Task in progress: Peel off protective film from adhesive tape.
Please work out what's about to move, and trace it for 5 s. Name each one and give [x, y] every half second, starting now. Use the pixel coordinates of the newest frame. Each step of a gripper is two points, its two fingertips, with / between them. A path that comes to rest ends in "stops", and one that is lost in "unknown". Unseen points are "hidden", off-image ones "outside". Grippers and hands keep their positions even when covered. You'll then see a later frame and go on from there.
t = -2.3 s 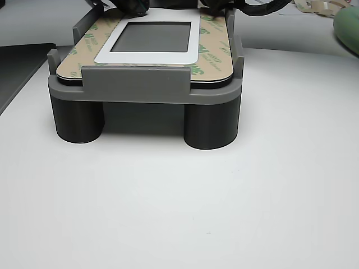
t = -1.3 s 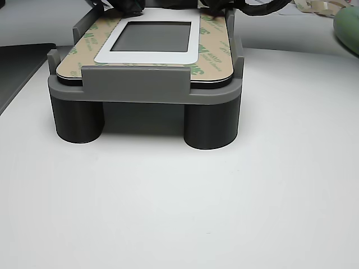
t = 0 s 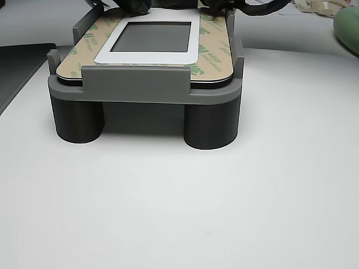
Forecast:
left gripper: [138, 13]/[147, 12] [134, 13]/[143, 12] [130, 12]/[139, 11] [128, 13]/[137, 12] [126, 13]/[135, 12] [125, 14]/[134, 13] [126, 15]/[135, 14] [127, 16]/[137, 15] [129, 17]/[138, 15] outside outside

